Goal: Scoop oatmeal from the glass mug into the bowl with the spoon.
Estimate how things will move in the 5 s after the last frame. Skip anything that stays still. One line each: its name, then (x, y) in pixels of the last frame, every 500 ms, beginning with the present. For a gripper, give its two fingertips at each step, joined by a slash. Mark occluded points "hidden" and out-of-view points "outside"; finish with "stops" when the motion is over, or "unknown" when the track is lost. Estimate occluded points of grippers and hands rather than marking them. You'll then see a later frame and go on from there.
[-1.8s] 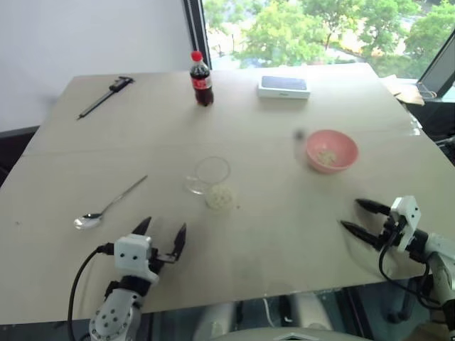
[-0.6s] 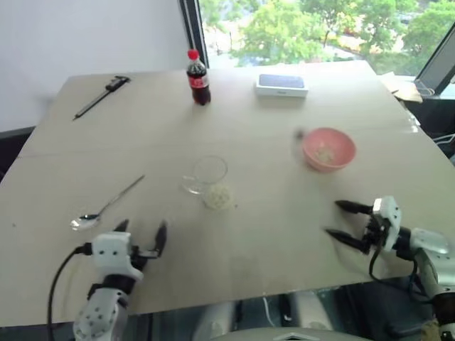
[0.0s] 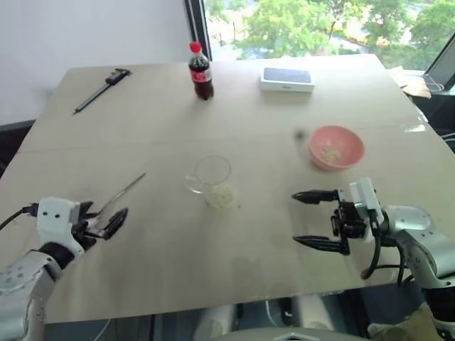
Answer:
metal spoon: (107, 204) (106, 203) (116, 178) (142, 116) (185, 75) (231, 95) (230, 97) (236, 92) (256, 86) (267, 85) (269, 85)
left gripper: (93, 202)/(128, 208) (101, 203)/(113, 206) (114, 180)/(118, 182) (140, 120)/(144, 123) (181, 81)/(184, 85) (222, 100)/(225, 104) (222, 102)/(225, 107) (201, 109)/(206, 114) (157, 132)/(168, 138) (153, 164)/(165, 171) (175, 175)/(182, 182)
right gripper: (292, 238)/(291, 196) (291, 238)/(291, 197) (289, 211)/(293, 176) (286, 145)/(296, 122) (270, 84)/(286, 75) (242, 69)/(254, 67) (238, 67)/(244, 67) (244, 61)/(248, 63) (270, 56)/(273, 59) (283, 57)/(285, 59) (285, 58)/(287, 60)

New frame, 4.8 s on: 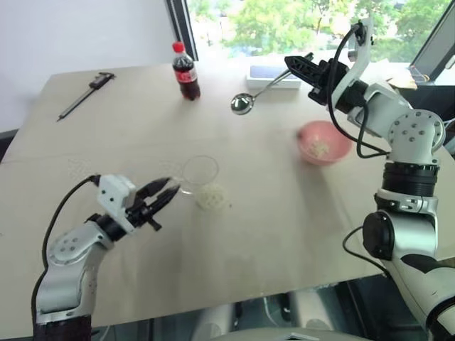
metal spoon: (269, 86) (269, 85) (268, 84) (253, 90) (234, 111) (232, 140) (235, 138) (251, 126) (264, 118) (269, 113) (274, 110)
glass mug: (213, 184) (202, 190) (196, 191) (202, 171) (211, 150) (220, 148) (221, 150) (227, 148) (234, 145) (238, 143) (238, 142)
portion of oatmeal: (218, 197) (212, 199) (207, 200) (207, 183) (212, 162) (218, 162) (218, 158) (226, 146) (233, 136) (238, 128) (242, 122)
left gripper: (171, 178)/(180, 185) (180, 172)/(184, 177) (186, 166)/(189, 170) (189, 150)/(192, 155) (194, 129)/(197, 134) (204, 126)/(207, 131) (208, 127)/(210, 131) (212, 126)/(216, 130) (218, 125)/(221, 129) stops
right gripper: (284, 58)/(287, 60) (285, 57)/(287, 59) (283, 56)/(285, 58) (265, 59)/(267, 61) (239, 82)/(241, 82) (229, 124)/(232, 121) (238, 119)/(241, 117) (260, 104)/(263, 102) (279, 96)/(282, 94) (287, 92)/(291, 89) (294, 90)/(297, 87)

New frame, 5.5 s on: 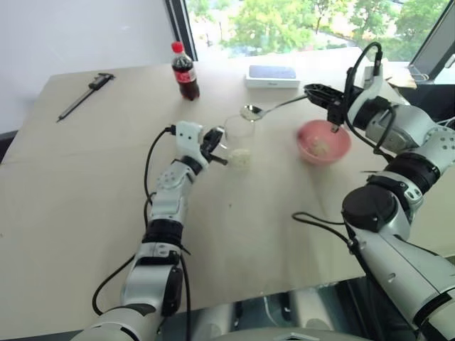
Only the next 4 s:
metal spoon: (280, 105) (325, 113) (354, 122) (343, 118) (303, 121) (263, 125) (239, 144) stops
glass mug: (238, 142) (237, 143) (236, 143) (235, 144) (234, 146) (232, 148) stops
portion of oatmeal: (250, 114) (293, 120) (321, 136) (318, 148) stops
left gripper: (220, 126)/(224, 130) (219, 127)/(222, 131) (218, 128)/(222, 132) (217, 129)/(220, 132) (215, 132)/(219, 135) (213, 135)/(217, 138) (208, 140)/(213, 144) (195, 151)/(205, 156) (183, 163)/(198, 167)
right gripper: (304, 89)/(306, 86) (347, 101)/(349, 98) (371, 109)/(373, 106) (347, 100)/(350, 97) (309, 97)/(312, 95) (270, 94)/(274, 92) (260, 94)/(269, 91) (280, 104)/(290, 102) (300, 115)/(311, 113)

